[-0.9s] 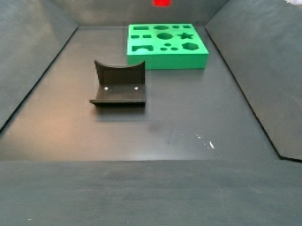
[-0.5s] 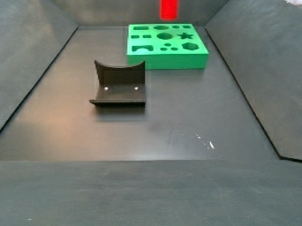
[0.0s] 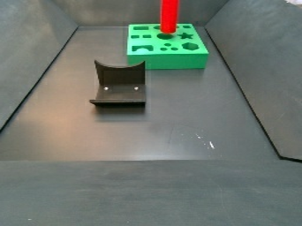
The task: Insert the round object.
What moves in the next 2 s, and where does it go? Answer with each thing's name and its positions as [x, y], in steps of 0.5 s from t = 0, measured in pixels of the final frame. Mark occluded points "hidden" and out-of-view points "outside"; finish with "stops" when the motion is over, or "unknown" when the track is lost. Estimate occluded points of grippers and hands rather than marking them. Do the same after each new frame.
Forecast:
green block with shaped holes: [167, 46] [167, 46] [167, 46] [168, 47] [173, 47]

